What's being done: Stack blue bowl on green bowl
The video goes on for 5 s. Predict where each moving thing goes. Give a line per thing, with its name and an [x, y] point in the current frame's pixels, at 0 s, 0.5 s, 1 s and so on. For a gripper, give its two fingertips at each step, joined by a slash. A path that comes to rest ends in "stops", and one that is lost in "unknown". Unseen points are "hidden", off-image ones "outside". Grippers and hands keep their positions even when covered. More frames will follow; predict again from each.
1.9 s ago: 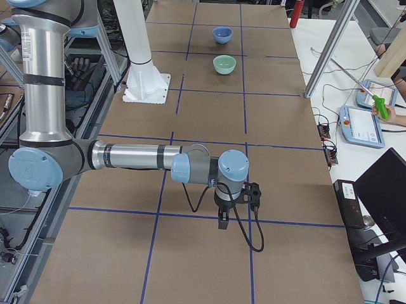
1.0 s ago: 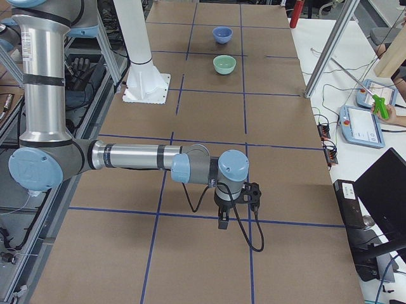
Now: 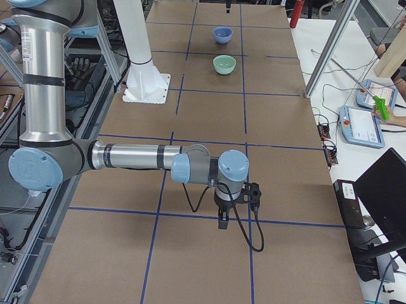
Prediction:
blue bowl: [222, 35] [222, 35] [222, 35] [223, 28] [224, 21] [225, 17] [227, 26] [228, 35] [227, 43] [227, 52] [225, 58]
right gripper: [228, 13]/[228, 9] [224, 23]/[225, 18] [221, 32]/[221, 28] [223, 25]/[223, 21] [225, 17]/[225, 15] [227, 12]/[227, 10] [227, 21]/[227, 19] [227, 30]/[227, 28] [226, 39]/[226, 37] [225, 48]/[225, 46] [226, 50]/[226, 46]

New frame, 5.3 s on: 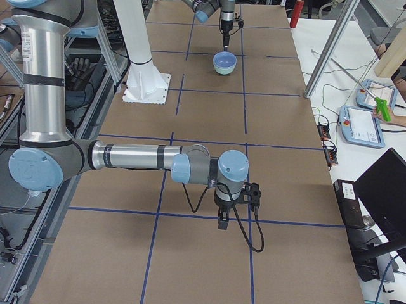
right gripper: [226, 51]/[226, 46] [233, 40]/[233, 35] outside outside outside outside outside outside outside outside outside

